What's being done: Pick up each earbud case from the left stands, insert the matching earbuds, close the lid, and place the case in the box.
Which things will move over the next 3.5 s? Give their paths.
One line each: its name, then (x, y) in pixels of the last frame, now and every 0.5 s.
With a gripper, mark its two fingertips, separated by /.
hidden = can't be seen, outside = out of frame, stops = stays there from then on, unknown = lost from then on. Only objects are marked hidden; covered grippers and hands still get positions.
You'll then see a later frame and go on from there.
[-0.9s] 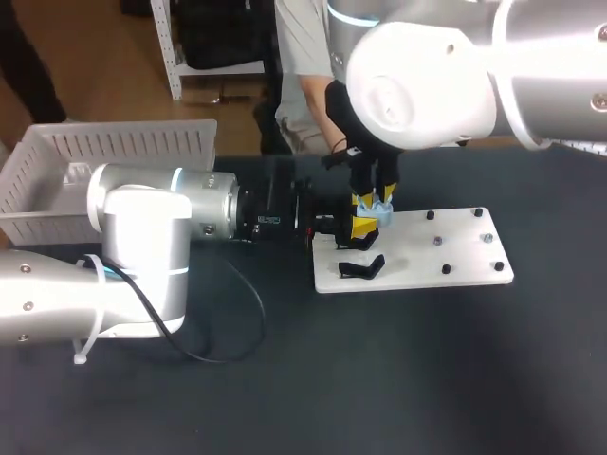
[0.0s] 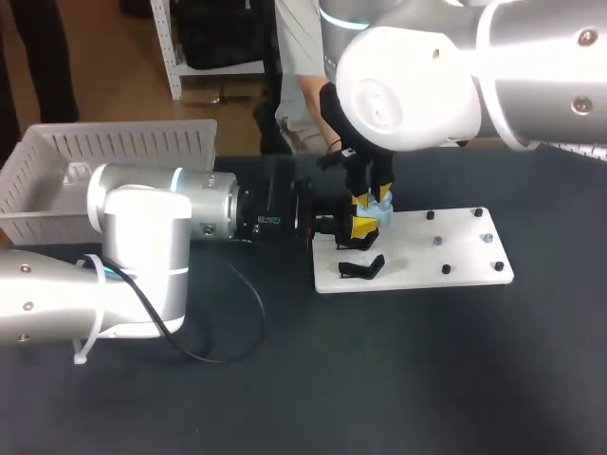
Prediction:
robot's right gripper: (368, 204)/(377, 200) (368, 204)/(377, 200) (367, 207)/(376, 203) (360, 208)/(380, 200) (367, 167)/(425, 162) (379, 173)/(435, 184) (386, 198)/(444, 204) (393, 186)/(451, 193)

